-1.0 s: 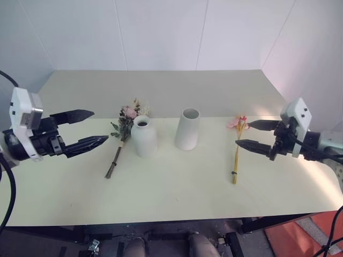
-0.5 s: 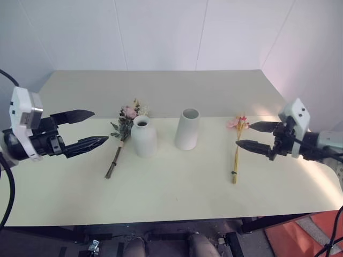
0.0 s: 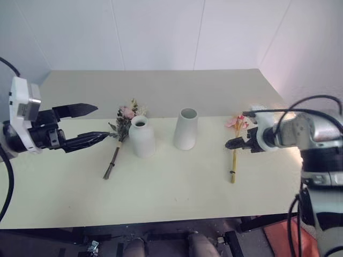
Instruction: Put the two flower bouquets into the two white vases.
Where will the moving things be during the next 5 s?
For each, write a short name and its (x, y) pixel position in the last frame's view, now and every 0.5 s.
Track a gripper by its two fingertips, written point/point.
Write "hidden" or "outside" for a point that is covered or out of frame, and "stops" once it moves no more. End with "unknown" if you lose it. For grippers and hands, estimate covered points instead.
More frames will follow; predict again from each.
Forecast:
yellow wheat bouquet with pink flowers: (237, 142) (237, 142) (246, 68) (222, 34) (204, 37) (195, 56) (195, 69) (195, 79) stops
pink rose bouquet with greenery: (123, 131) (123, 131) (123, 131) (123, 131) (123, 131) (123, 131) (123, 131) (123, 131) (123, 131) (89, 49) (115, 13)
left gripper: (98, 108)/(110, 133) (105, 107)/(116, 134) (101, 99)/(113, 125) (101, 96)/(114, 120) (99, 97)/(113, 120) (104, 107)/(115, 126) (113, 124)/(120, 135) (123, 139)/(128, 143) (120, 139)/(123, 142) (96, 76)/(99, 77) (123, 29)/(127, 31)
right gripper: (230, 142)/(225, 146) (231, 141)/(232, 150) (235, 95)/(231, 99) (213, 59)/(210, 59) (195, 65)/(192, 66) (193, 87)/(189, 94) (197, 103)/(193, 120) (200, 117)/(196, 142) (204, 112)/(199, 139) (206, 117)/(202, 140) (215, 118)/(208, 138)

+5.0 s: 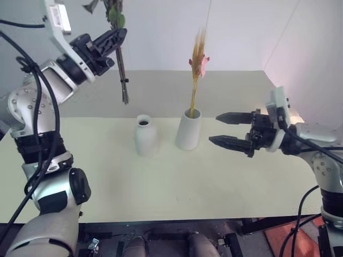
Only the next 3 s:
pink rose bouquet with greenery: (115, 13) (144, 35) (146, 45) (145, 51) (148, 81) stops
left gripper: (123, 29)/(127, 31) (148, 59)/(153, 61) (149, 69)/(153, 71) (148, 74)/(152, 76) (132, 87)/(148, 96) (99, 117)/(115, 138) (98, 117)/(115, 141)
right gripper: (215, 118)/(208, 138) (218, 117)/(209, 138) (218, 119)/(209, 140) (218, 119)/(209, 140) (218, 119)/(210, 140) (222, 121)/(214, 141) (224, 123)/(215, 142)

